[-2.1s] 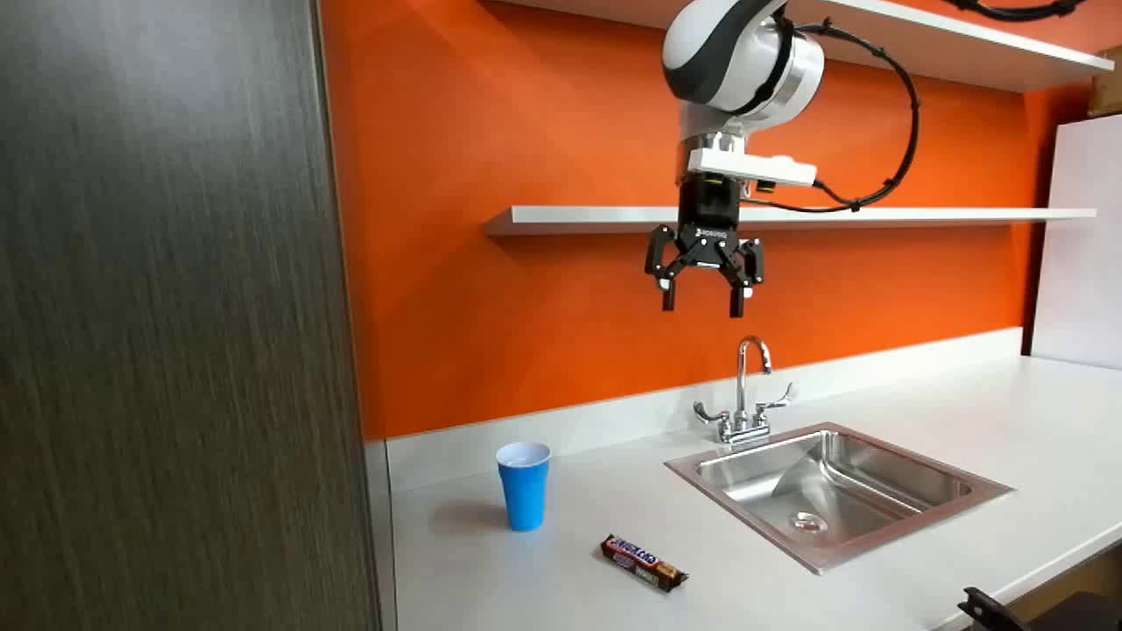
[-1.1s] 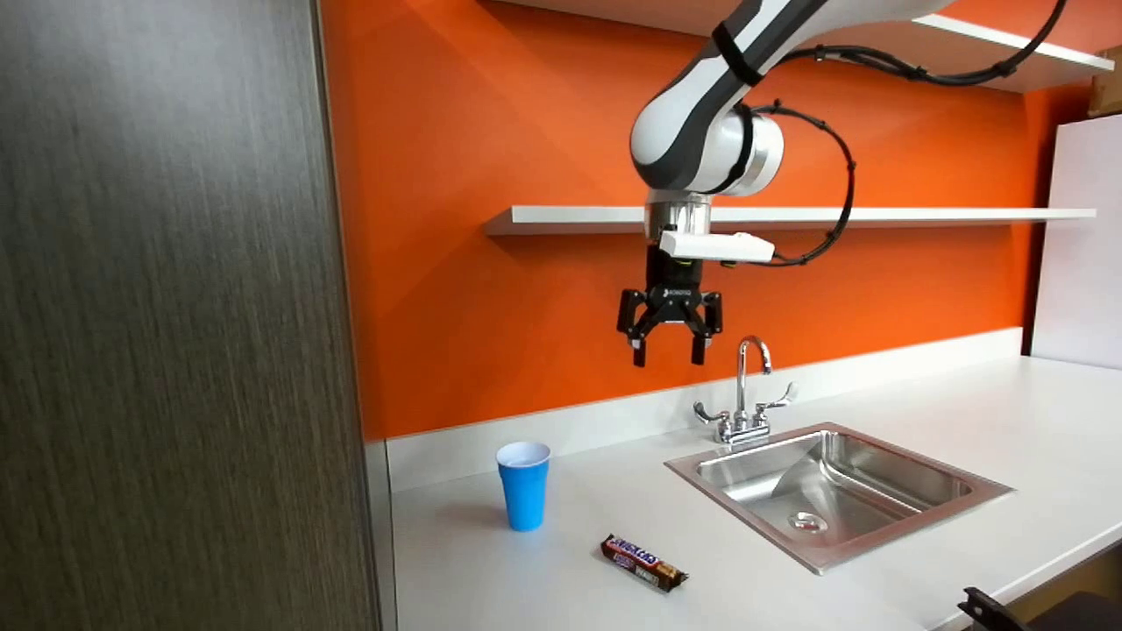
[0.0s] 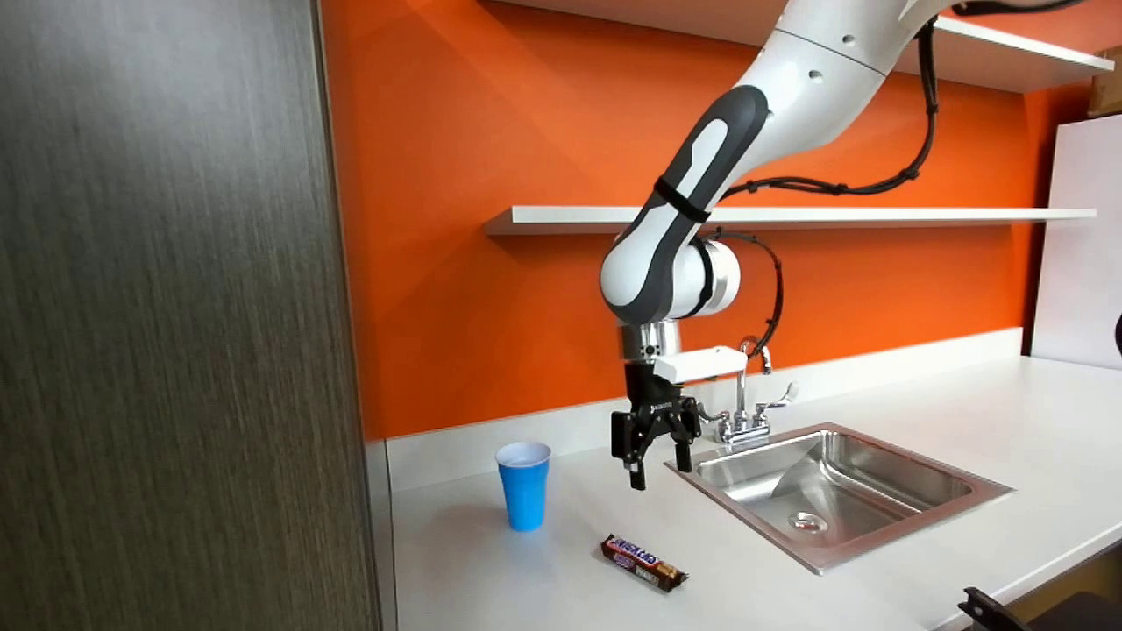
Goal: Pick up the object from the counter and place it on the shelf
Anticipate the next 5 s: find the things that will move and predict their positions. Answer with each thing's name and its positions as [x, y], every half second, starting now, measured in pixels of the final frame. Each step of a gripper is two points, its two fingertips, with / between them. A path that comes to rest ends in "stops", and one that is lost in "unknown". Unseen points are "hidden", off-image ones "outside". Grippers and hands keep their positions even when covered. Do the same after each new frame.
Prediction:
gripper: [681, 471]/[642, 488] [669, 497]/[631, 515] [653, 512]/[614, 531] [644, 524]/[605, 543] [654, 522]/[617, 542] [661, 528]/[625, 550] [665, 540]/[630, 564] [666, 542]/[630, 566] [665, 544]/[629, 569] [660, 552]/[631, 573] [652, 566]/[642, 573]

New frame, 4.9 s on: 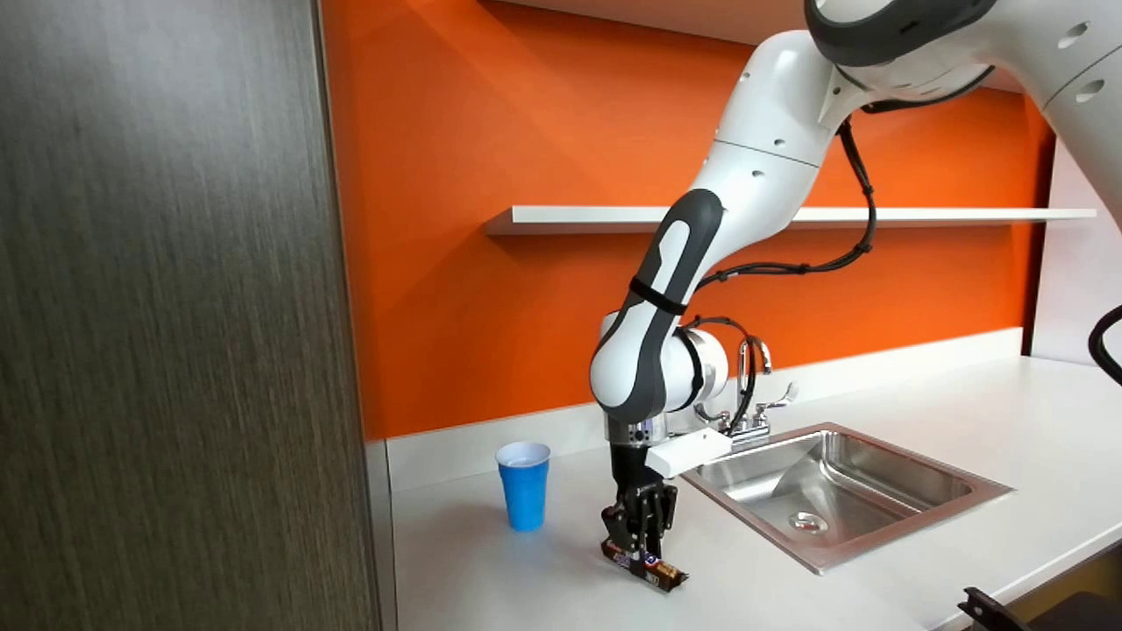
Snickers candy bar: [643, 563] [643, 561] [647, 538] [652, 476] [659, 396] [654, 308] [639, 233] [623, 187] [610, 176] [600, 185] [590, 193]
gripper: [654, 563]/[639, 574] [650, 566]/[643, 571] [648, 542]/[640, 547] [664, 499]/[655, 503] [666, 412]/[656, 414] [662, 312]/[651, 313] [645, 238]/[634, 237] [629, 188]/[618, 186] [613, 175]/[602, 174] [602, 187]/[592, 186] [593, 199]/[583, 198]

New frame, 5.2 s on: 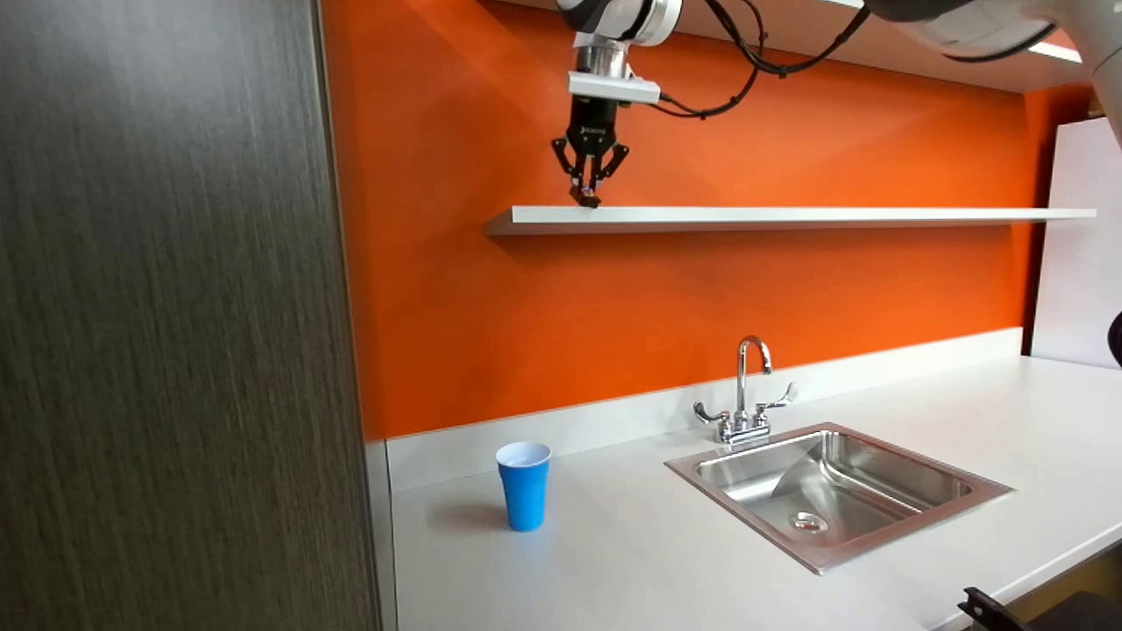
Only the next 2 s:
gripper: [590, 202]/[580, 201] [596, 197]/[566, 195] [615, 175]/[566, 171] [641, 180]/[588, 179] [672, 225]/[618, 226]

